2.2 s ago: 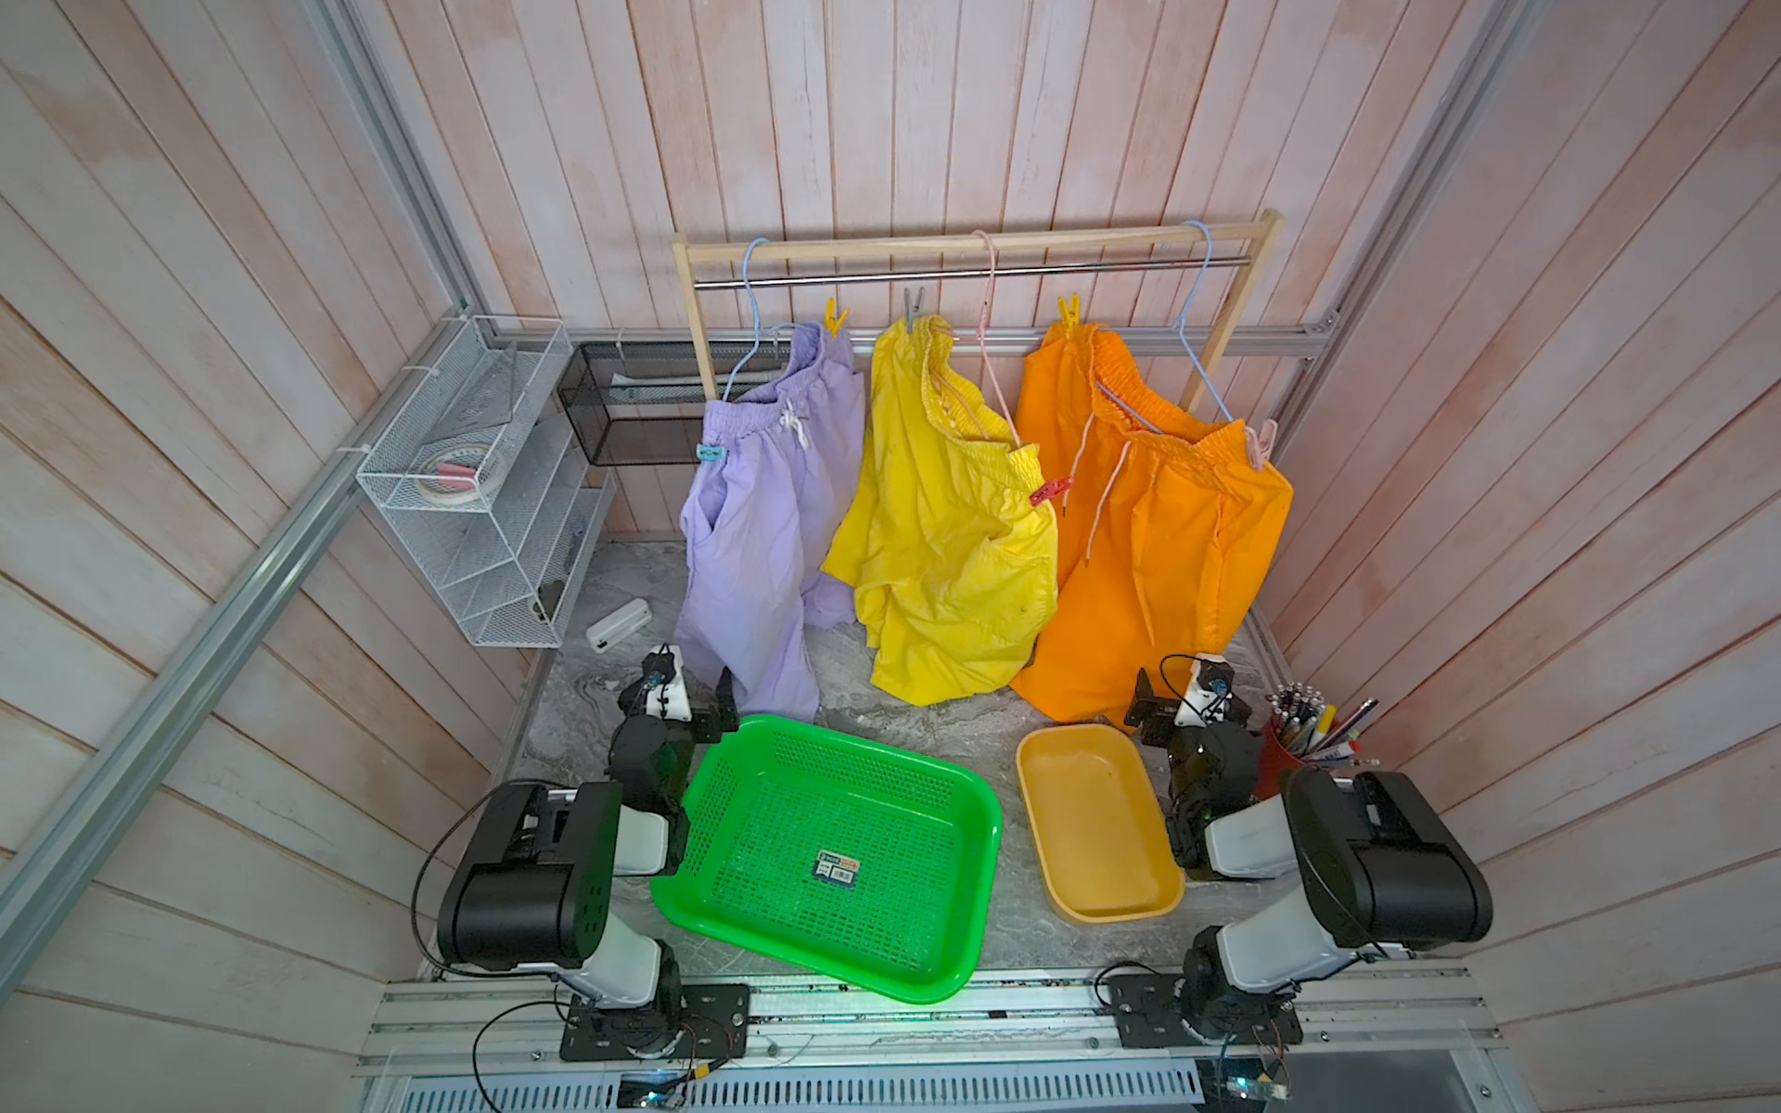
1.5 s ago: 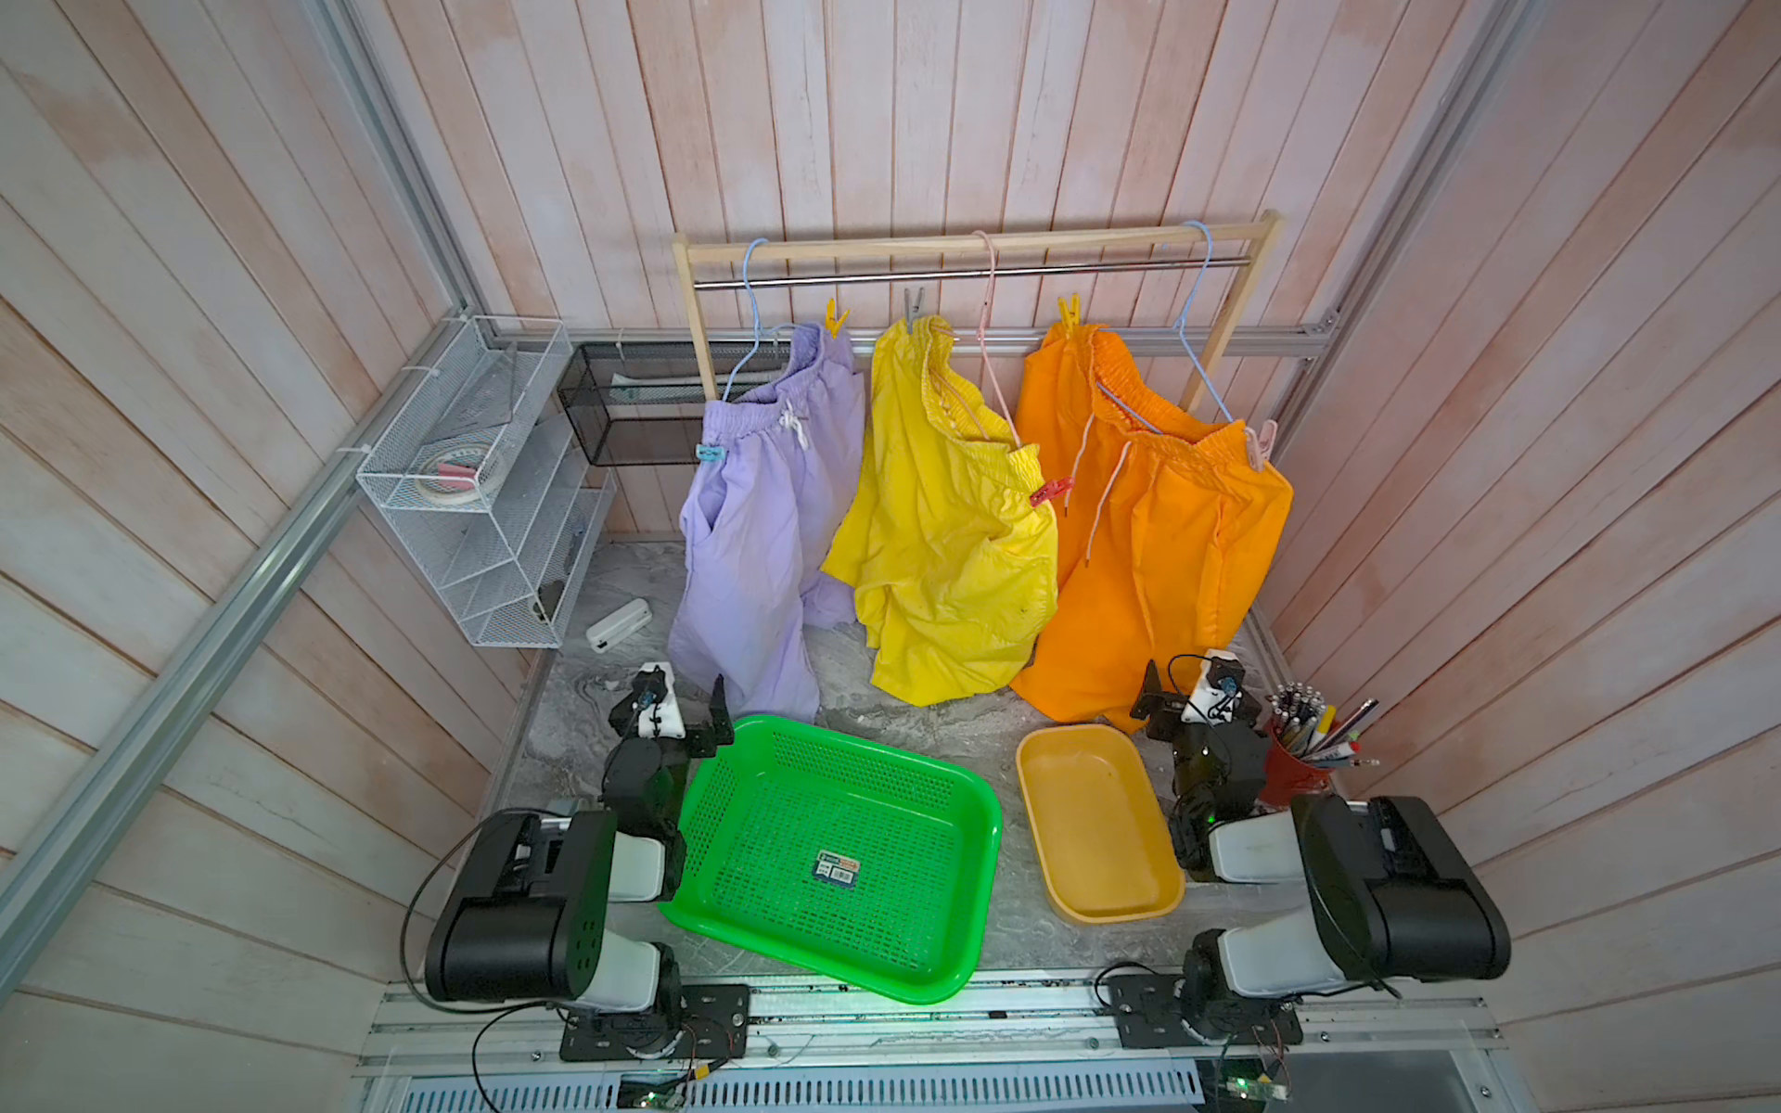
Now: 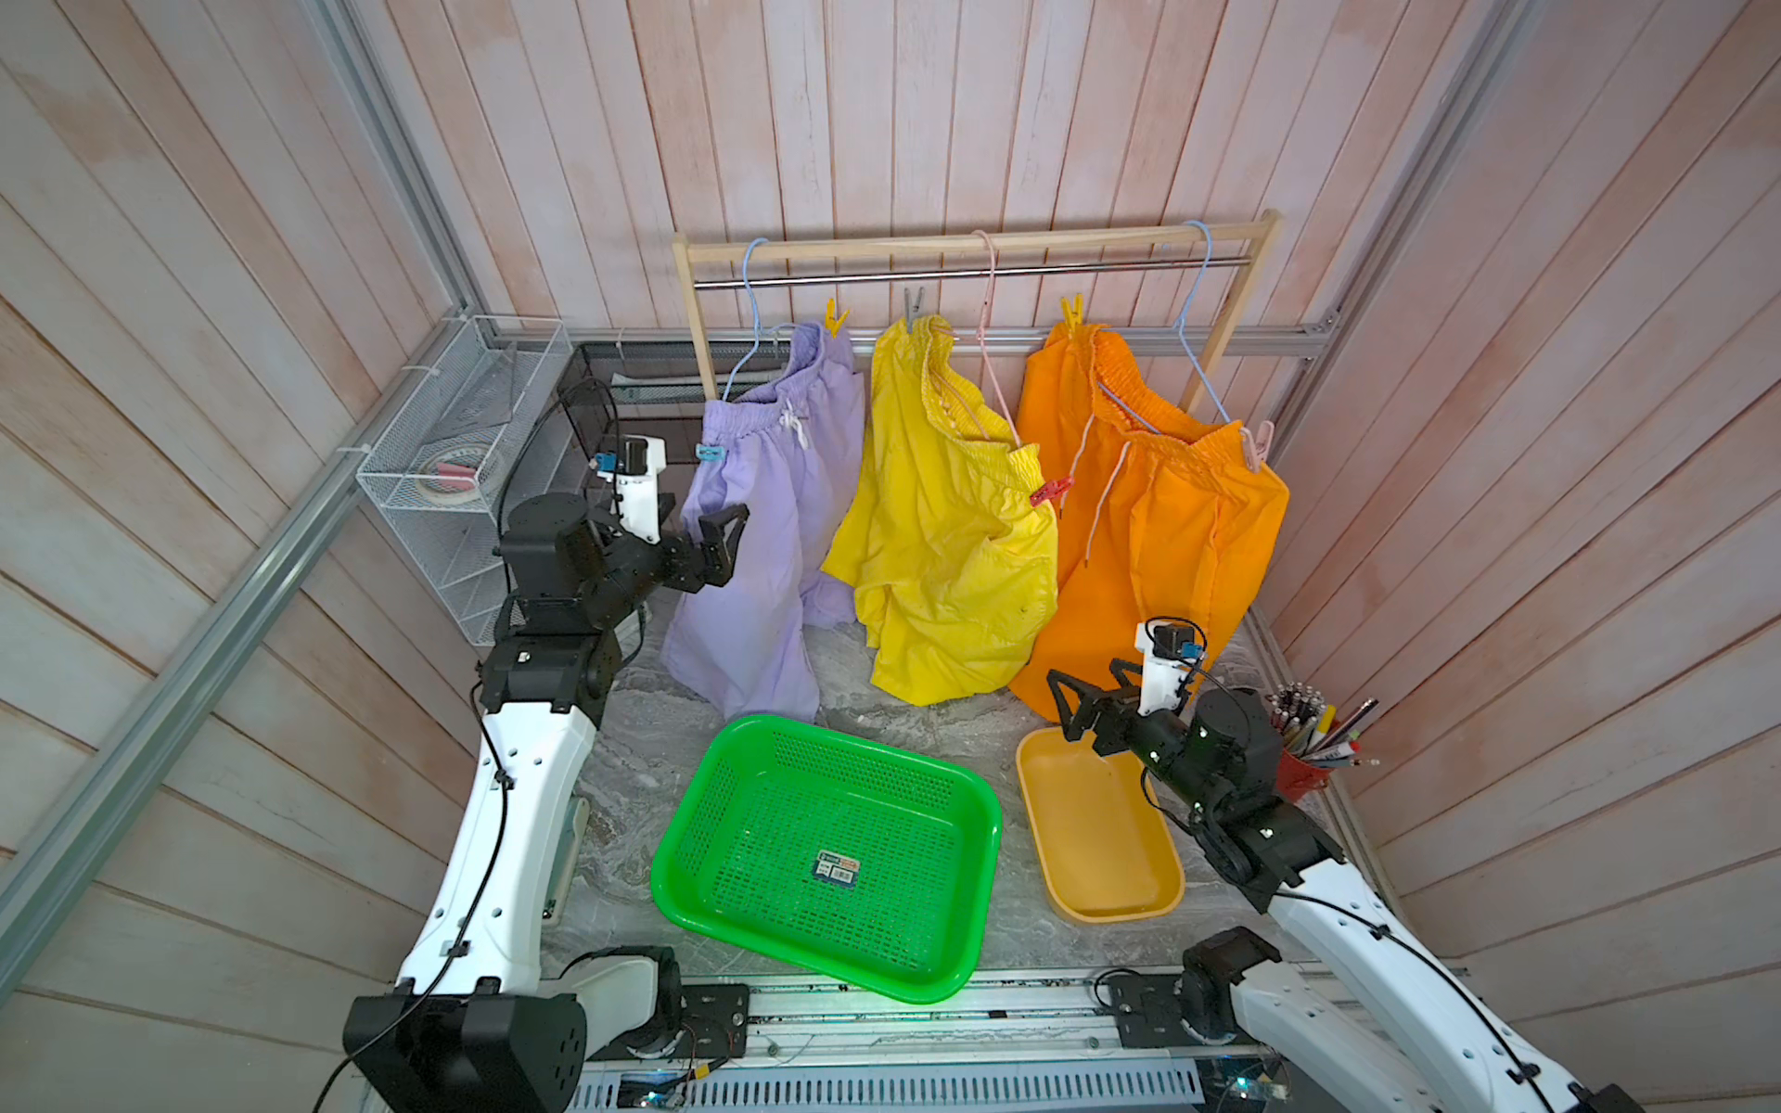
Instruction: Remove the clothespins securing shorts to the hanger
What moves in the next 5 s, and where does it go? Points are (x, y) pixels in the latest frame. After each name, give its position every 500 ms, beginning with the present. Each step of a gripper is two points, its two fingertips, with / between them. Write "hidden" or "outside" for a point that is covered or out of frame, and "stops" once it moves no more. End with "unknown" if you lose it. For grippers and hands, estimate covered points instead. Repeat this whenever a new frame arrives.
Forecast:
purple shorts: (768, 529) (766, 529) (763, 529) (760, 529) (760, 529) (768, 559) (786, 613) (804, 650) (812, 661) (817, 664) (810, 651)
light blue hanger: (765, 351) (765, 351) (762, 347) (756, 341) (756, 340) (784, 390) (821, 460) (849, 520) (860, 545) (865, 553) (867, 503)
teal clothespin: (710, 454) (710, 454) (701, 451) (687, 446) (676, 454) (686, 513) (717, 575) (744, 616) (753, 633) (754, 638) (725, 596)
yellow clothespin: (832, 314) (832, 314) (835, 314) (839, 313) (853, 313) (901, 352) (943, 432) hidden hidden hidden hidden
robot's left gripper: (675, 497)/(744, 511) (693, 490)/(733, 501) (719, 479)/(721, 479) (703, 473)/(705, 474) (698, 490)/(701, 491) (707, 554)/(709, 555) (735, 617)/(738, 619) (758, 658)/(760, 659) (768, 675)/(769, 676) (764, 669)/(775, 682) (731, 595)/(738, 601)
robot's right gripper: (1051, 674)/(1110, 664) (1058, 683)/(1117, 671) (1058, 689)/(1117, 679) (1057, 690)/(1116, 680) (1050, 670)/(1109, 661) (1014, 594)/(1068, 574) (947, 493)/(987, 465) (865, 497)/(888, 471) (824, 504)/(836, 489) (839, 509)/(842, 505) (838, 449)/(842, 444)

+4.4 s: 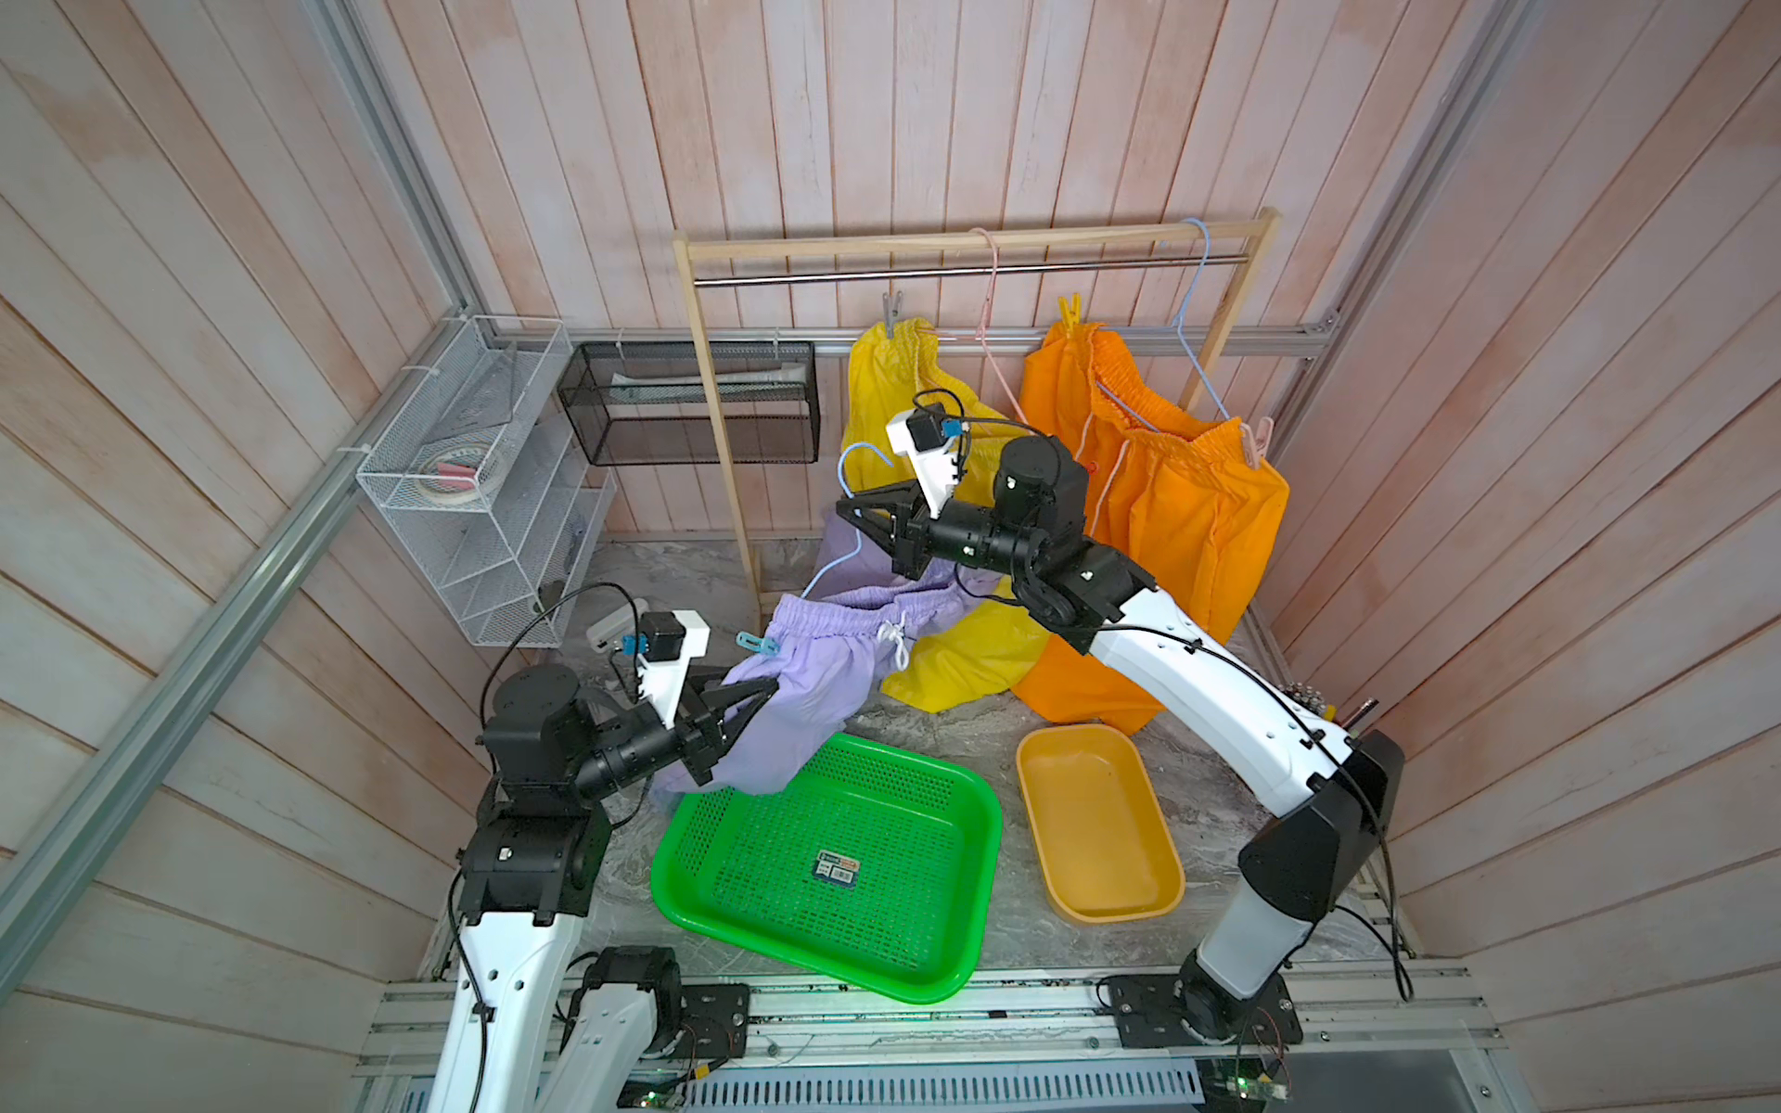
purple shorts: (818, 665) (808, 655) (820, 635) (815, 675) (804, 666) (756, 723) (725, 803) (746, 820) (774, 821) (811, 802) (846, 785)
light blue hanger: (865, 559) (864, 513) (884, 449) (877, 435) (832, 453) (786, 541) (771, 680) (816, 699) (853, 707) (880, 703) (905, 697)
teal clothespin: (757, 643) (731, 603) (681, 556) (638, 558) (601, 582) (599, 640) (618, 721) (699, 734) (757, 733) (787, 718) (815, 704)
green plastic basket: (829, 854) (829, 854) (829, 854) (829, 854) (829, 854) (829, 854) (829, 854) (829, 854) (850, 841) (894, 813) (935, 787)
yellow plastic tray: (1099, 821) (1099, 821) (1099, 821) (1099, 821) (1099, 821) (1099, 821) (1099, 821) (1099, 821) (1109, 819) (1130, 814) (1149, 810)
robot's left gripper: (764, 671)/(776, 684) (737, 608)/(744, 614) (695, 551)/(704, 560) (659, 544)/(669, 554) (628, 565)/(640, 573) (590, 608)/(635, 623) (614, 644)/(705, 687) (667, 657)/(752, 733) (641, 642)/(734, 706) (644, 633)/(736, 694) (689, 632)/(763, 680)
robot's right gripper: (835, 509)/(838, 506) (839, 462)/(842, 457) (846, 395)/(851, 387) (814, 386)/(821, 375) (752, 418)/(759, 409) (726, 492)/(732, 485) (723, 640)/(728, 635) (804, 656)/(808, 653) (823, 707)/(827, 705) (895, 710)/(900, 709) (885, 649)/(889, 646)

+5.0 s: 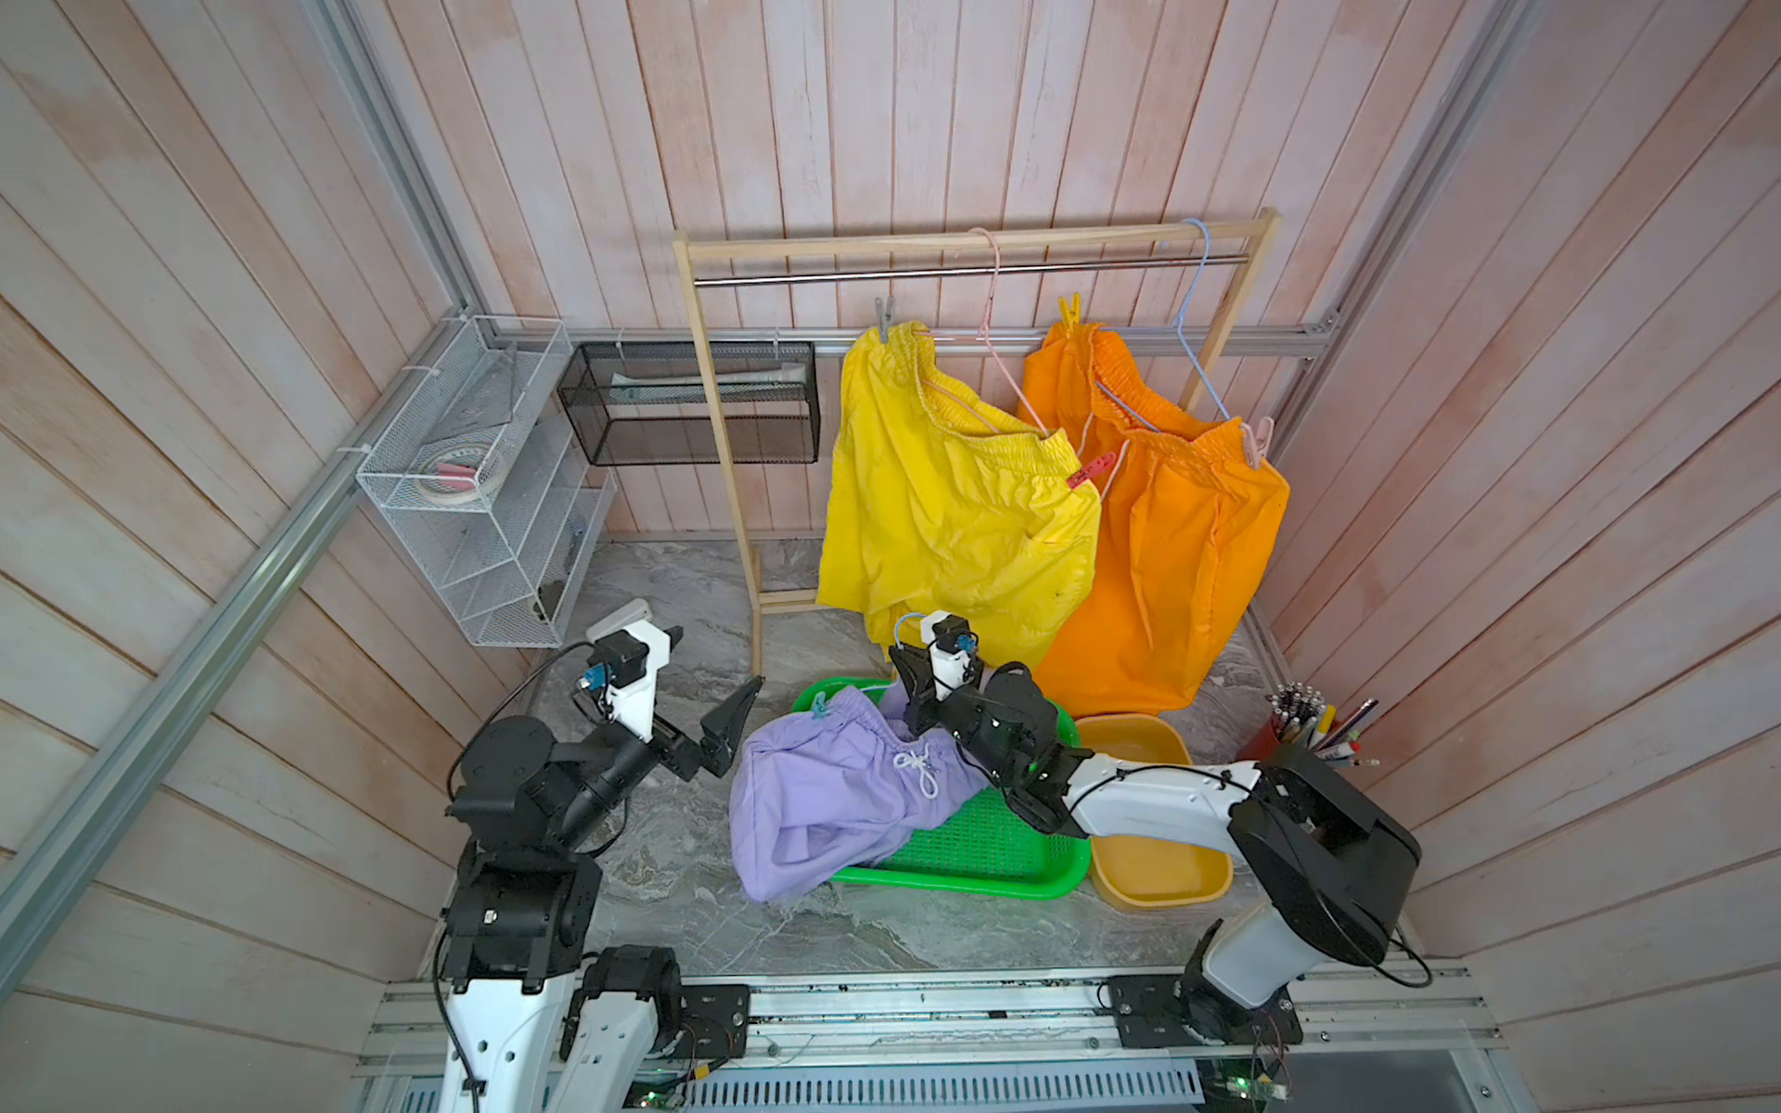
teal clothespin: (815, 704) (811, 699) (812, 701) (812, 701) (812, 701) (813, 701) (814, 699) (808, 703) (801, 710) (801, 711) (852, 716)
robot's left gripper: (686, 632)/(760, 679) (736, 640)/(789, 687) (813, 665)/(855, 718) (810, 668)/(854, 716) (816, 674)/(846, 707) (820, 679)/(842, 704) (828, 685)/(835, 693) (818, 681)/(823, 687) (808, 676)/(813, 681) (805, 678)/(810, 683) (819, 677)/(824, 682)
robot's right gripper: (889, 650)/(893, 647) (876, 643)/(879, 640) (877, 636)/(880, 634) (882, 635)/(884, 633) (881, 635)/(883, 633) (881, 634)/(884, 632) (879, 636)/(882, 634) (879, 658)/(881, 656) (879, 671)/(885, 668) (882, 673)/(901, 663) (945, 664)/(974, 653)

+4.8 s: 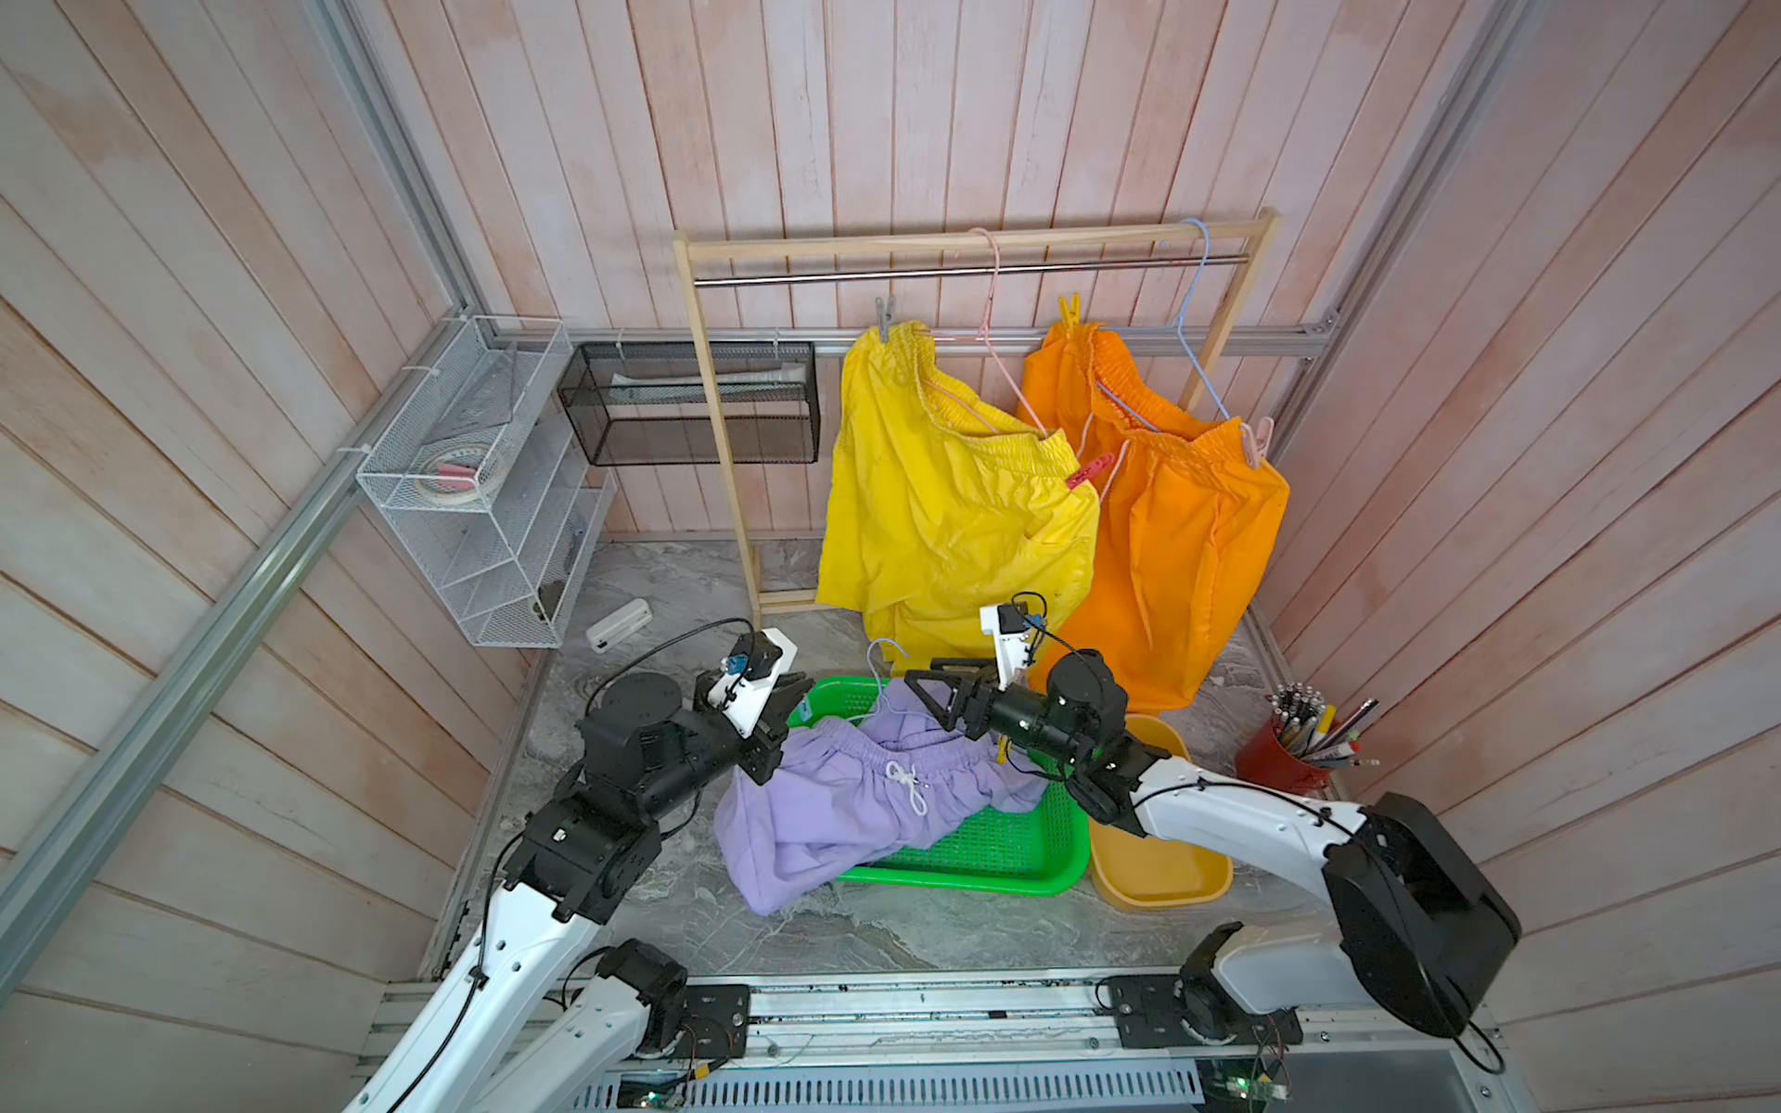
teal clothespin: (801, 712) (927, 722) (1052, 731) (1121, 751) (1109, 782) (1096, 811) stops
robot's left gripper: (806, 678)/(811, 683) (898, 685)/(902, 691) (1061, 693)/(1069, 705) (1132, 719)/(1145, 738) (1148, 735)/(1177, 780) (1122, 684)/(1165, 750) (963, 631)/(1033, 659) (842, 642)/(903, 630) (864, 656)/(894, 649) (881, 651)/(890, 649) (894, 635)/(896, 634)
robot's right gripper: (908, 676)/(932, 665) (1027, 641)/(1070, 632) (1172, 635)/(1235, 640) (1199, 644)/(1268, 655) (1197, 648)/(1267, 660) (1184, 651)/(1253, 661) (1116, 654)/(1181, 658) (1087, 661)/(1150, 662) (1081, 671)/(1143, 668) stops

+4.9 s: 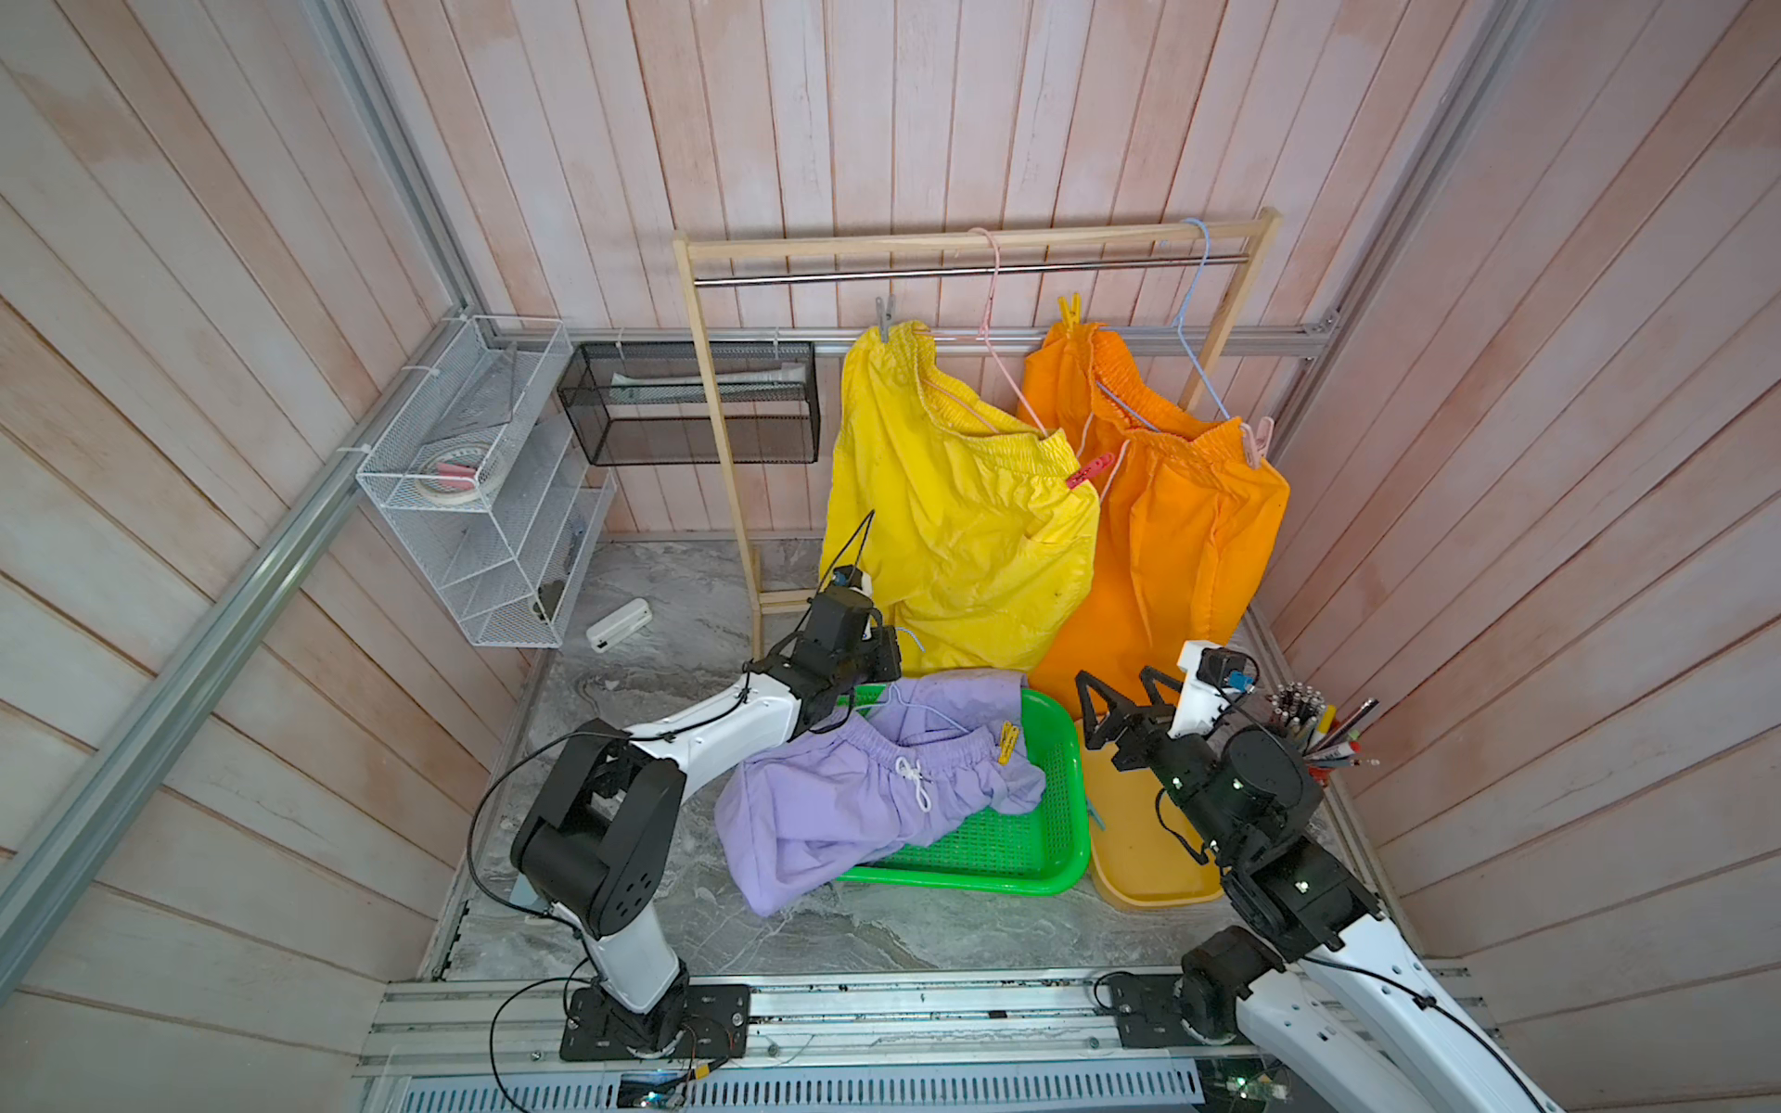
light blue hanger: (899, 707) (891, 705) (893, 718) (924, 771) (932, 779) (952, 787) (955, 794) stops
robot's left gripper: (890, 641)/(893, 641) (893, 607)/(895, 607) (918, 668)/(920, 670) (970, 749)/(971, 752) (987, 770)/(989, 773) (1005, 791)/(1007, 793) (1014, 803)/(1015, 806) (1020, 809)/(1022, 812) stops
robot's right gripper: (1081, 674)/(1141, 671) (1063, 691)/(1119, 682) (1048, 702)/(1096, 698) (1034, 712)/(1076, 722) (1024, 722)/(1056, 744) (1019, 714)/(1044, 740) (1009, 707)/(1029, 733) (1008, 703)/(1022, 724) (1003, 703)/(1016, 722) (1001, 713)/(1011, 728) (1004, 720)/(1008, 726)

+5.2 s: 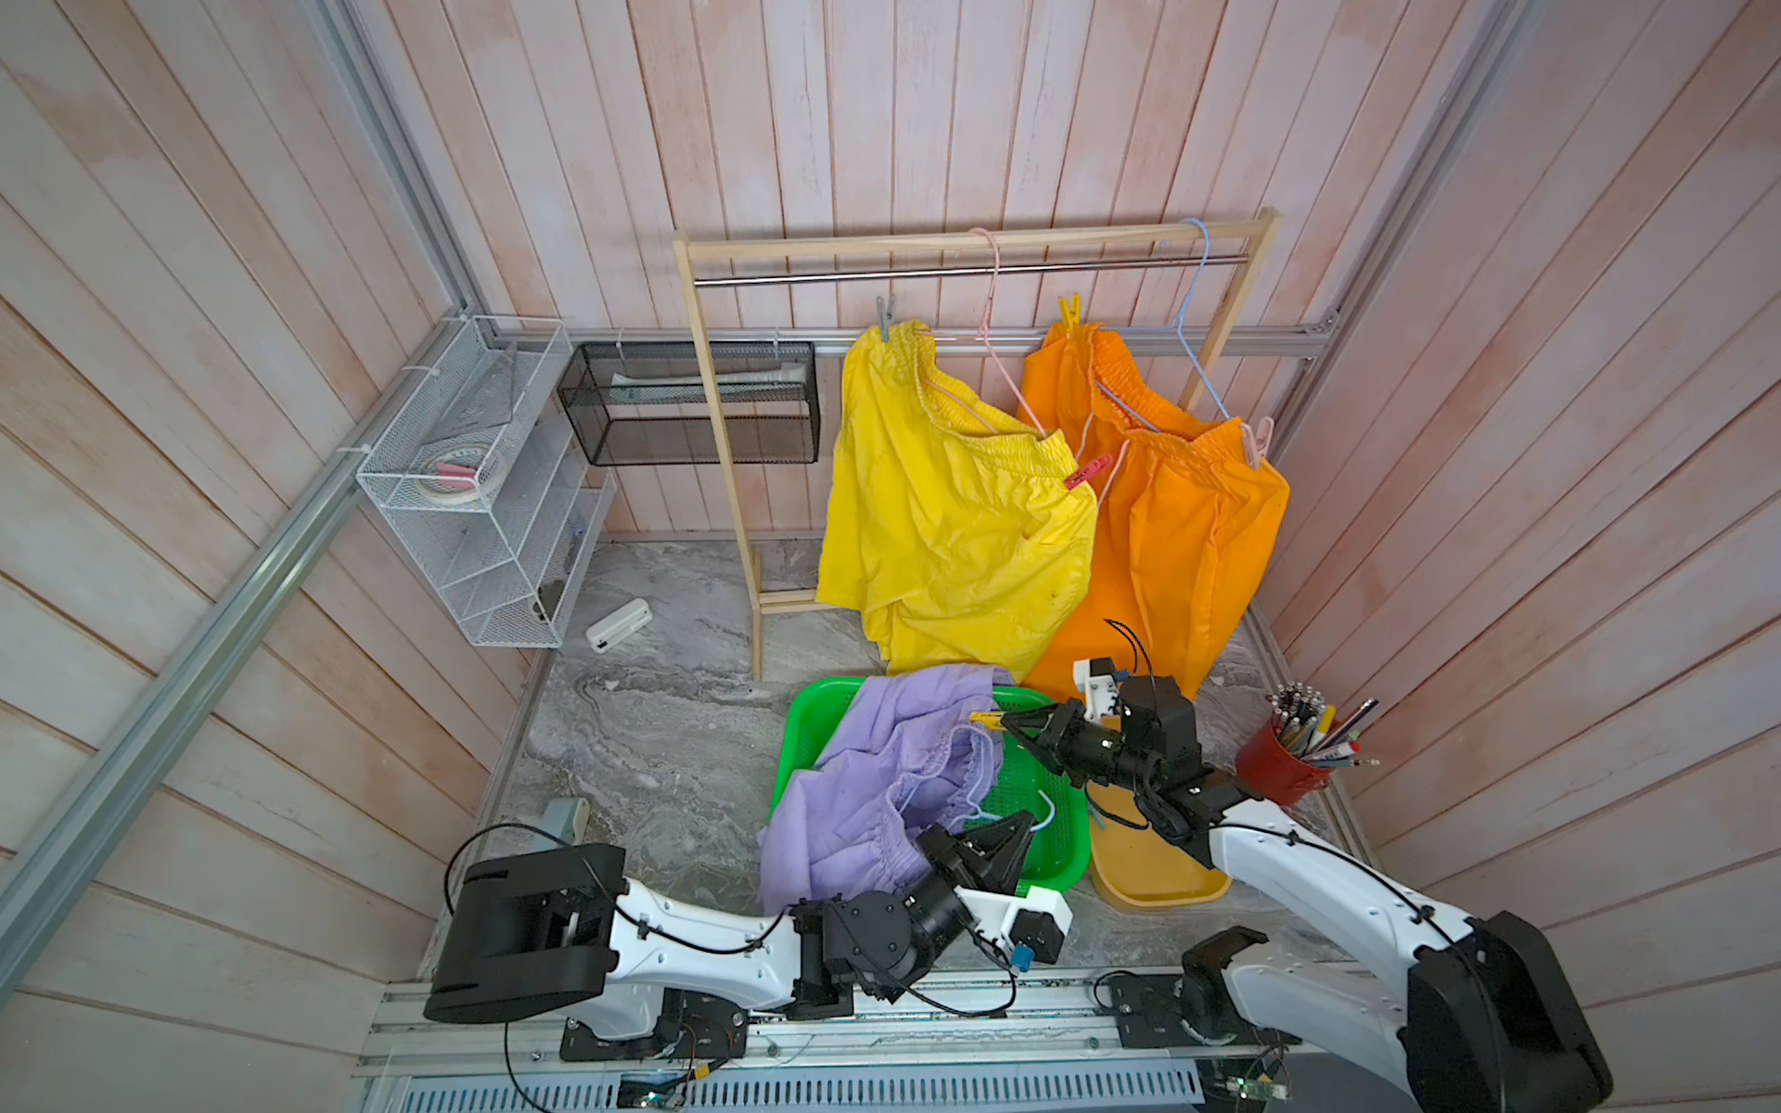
light blue hanger: (960, 801) (960, 801) (960, 796) (957, 790) (943, 762) (927, 762) (920, 747) (913, 732) (923, 709) (949, 703) (963, 696)
yellow clothespin: (988, 721) (991, 718) (1013, 710) (1069, 735) (1096, 746) (1127, 762) (1116, 775) (1105, 787) (1105, 787) hidden hidden
robot's left gripper: (1031, 816)/(1032, 818) (1030, 814)/(1031, 816) (1026, 809)/(1028, 811) (1023, 803)/(1024, 805) (994, 761)/(995, 763) (978, 751)/(980, 753) (969, 733)/(971, 735) (956, 690)/(959, 692) (964, 658)/(966, 660) (986, 648)/(988, 650) (1001, 643)/(1003, 645)
robot's right gripper: (1004, 719)/(1007, 725) (1009, 720)/(1012, 723) (1034, 712)/(1035, 715) (1086, 739)/(1087, 742) (1113, 755)/(1116, 759) (1116, 754)/(1134, 772) (1111, 742)/(1136, 764) (1094, 709)/(1103, 714) (1001, 732)/(1005, 728) (983, 712)/(985, 708) (966, 711)/(966, 708)

